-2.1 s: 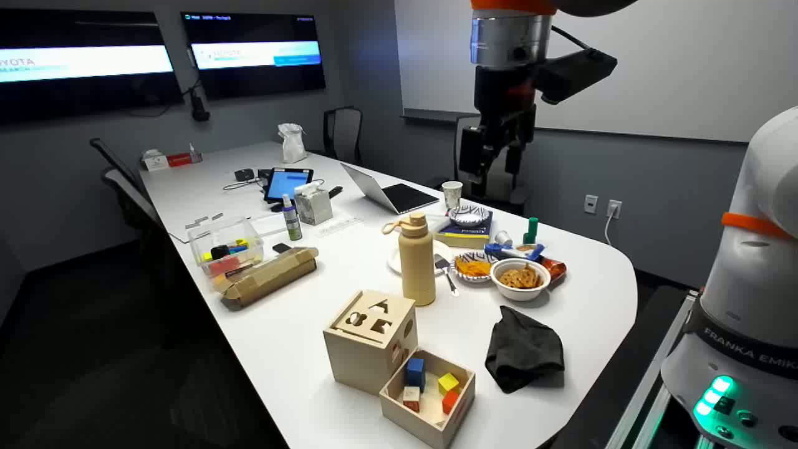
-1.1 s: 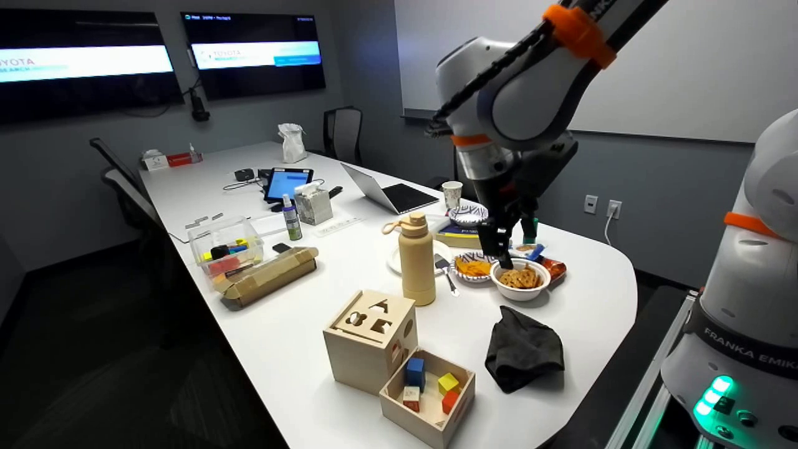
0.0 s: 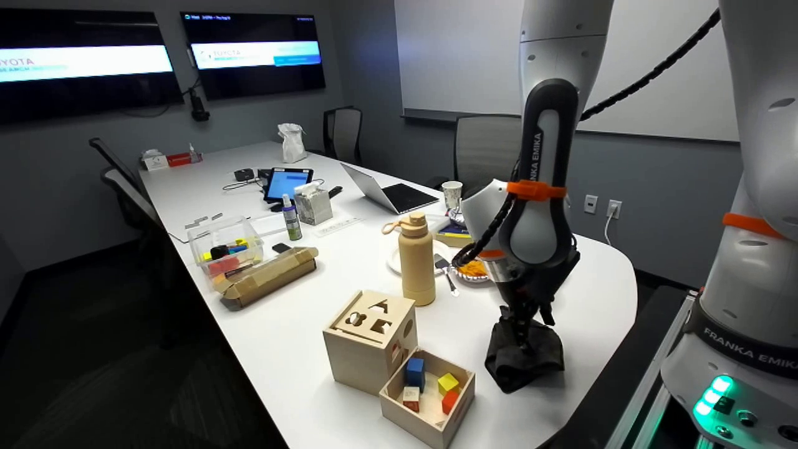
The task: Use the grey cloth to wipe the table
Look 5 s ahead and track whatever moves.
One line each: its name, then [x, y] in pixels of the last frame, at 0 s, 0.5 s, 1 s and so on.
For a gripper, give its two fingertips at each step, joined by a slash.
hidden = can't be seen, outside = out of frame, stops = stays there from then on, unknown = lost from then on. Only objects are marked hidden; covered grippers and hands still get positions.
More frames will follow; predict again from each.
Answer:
dark grey cloth: [524, 350] [524, 350] [522, 353] [520, 348] [514, 335] [500, 327] [492, 326] [489, 325] [488, 319] [489, 312] [490, 309]
gripper: [548, 325]/[530, 353] [544, 350]/[530, 369] [528, 357]/[527, 359] [536, 332]/[535, 333] [511, 297]/[510, 297] [488, 283]/[488, 284] [481, 298]/[481, 298] [474, 298]/[474, 298] [476, 284]/[475, 285] [479, 277]/[478, 278] [480, 275]/[480, 276]

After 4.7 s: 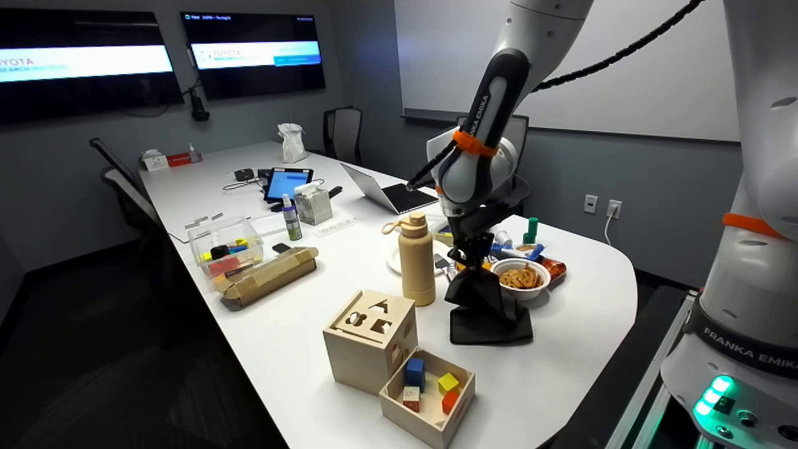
dark grey cloth: [489, 309] [491, 309] [491, 316] [502, 319] [518, 300] [558, 305] [573, 313] [563, 313] [532, 315] [508, 325] [503, 325]
gripper: [479, 275]/[478, 275] [483, 278]/[482, 278] [484, 293]/[483, 294] [518, 313]/[517, 313] [533, 280]/[532, 281] [571, 254]/[570, 255] [593, 257]/[593, 257] [577, 252]/[578, 252] [544, 263]/[545, 263] [520, 274]/[520, 275] [507, 276]/[507, 277]

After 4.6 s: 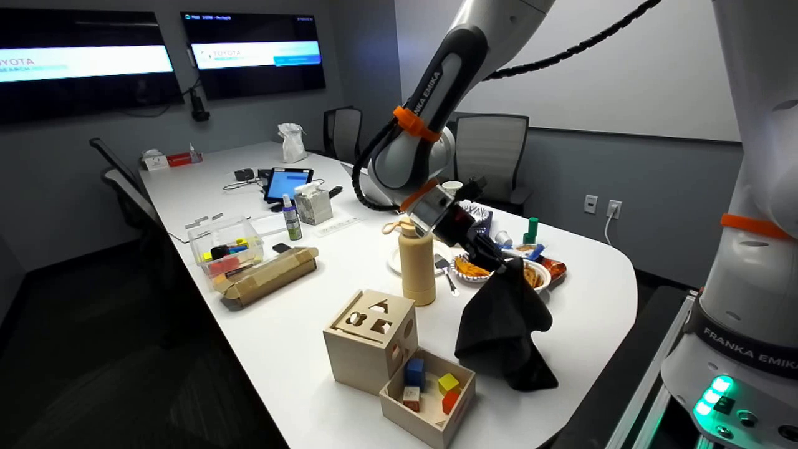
gripper: [515, 276]/[515, 276] [506, 275]/[506, 275] [508, 267]/[508, 267] [501, 267]/[499, 269] [492, 258]/[478, 274] [491, 245]/[466, 265] [497, 265]/[467, 282] [507, 299]/[475, 311] [503, 310]/[473, 319] [501, 322]/[472, 330] [495, 335]/[478, 339]

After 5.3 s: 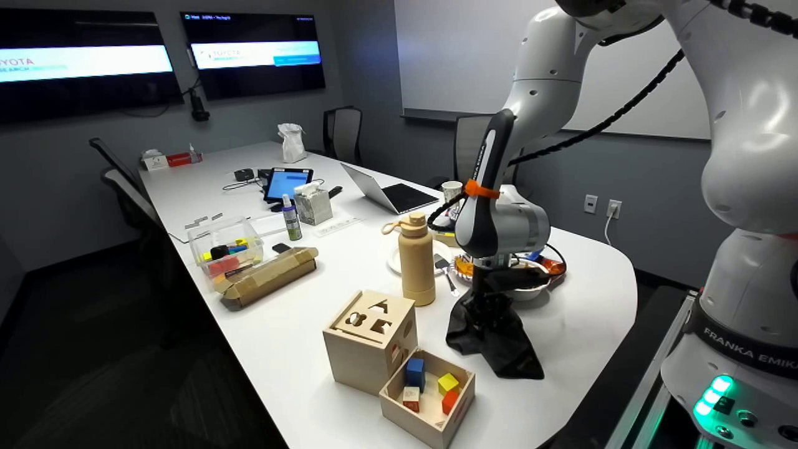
dark grey cloth: [493, 333] [493, 332] [494, 332] [480, 329] [464, 328] [468, 337] [487, 323] [467, 326] [471, 347] [501, 341] [495, 330]
gripper: [488, 337]/[481, 338] [471, 348]/[469, 348] [488, 350]/[486, 350] [471, 323]/[469, 323] [442, 327]/[441, 328] [457, 345]/[456, 346] [482, 325]/[480, 326] [453, 320]/[452, 320] [459, 353]/[458, 353] [494, 346]/[492, 346] [487, 325]/[485, 325]

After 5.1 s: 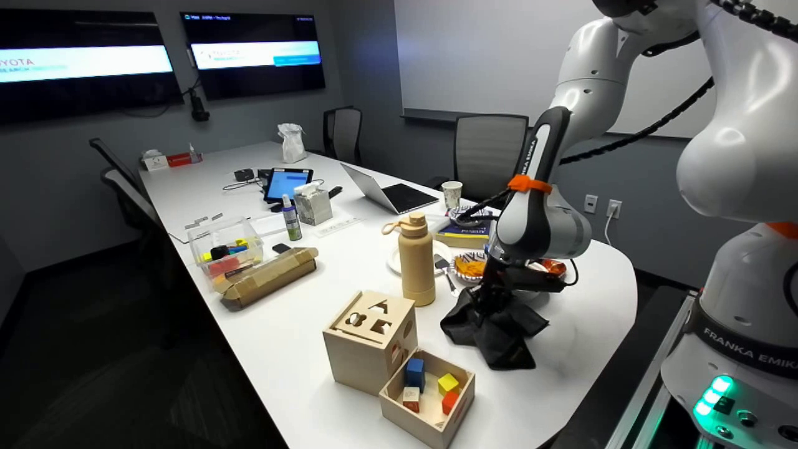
dark grey cloth: [493, 327] [505, 328] [517, 329] [523, 329] [504, 335] [486, 350] [473, 339] [459, 329] [460, 330] [486, 338] [513, 318]
gripper: [480, 325]/[479, 325] [487, 352]/[485, 352] [507, 345]/[505, 345] [521, 326]/[519, 326] [488, 328]/[486, 328] [485, 350]/[484, 350] [494, 317]/[493, 318] [455, 305]/[454, 305] [446, 332]/[444, 333] [481, 341]/[480, 342] [515, 320]/[513, 320]

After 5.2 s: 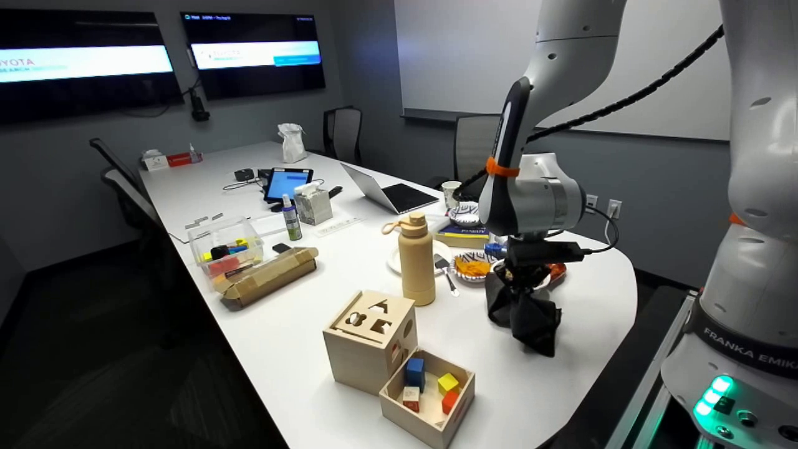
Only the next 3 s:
dark grey cloth: [524, 311] [552, 302] [563, 300] [575, 288] [579, 286] [577, 289] [584, 306]
gripper: [519, 301]/[517, 301] [552, 289]/[550, 289] [565, 288]/[562, 288] [579, 273]/[577, 274] [585, 271]/[580, 271] [597, 268]/[567, 270] [570, 254]/[532, 258]

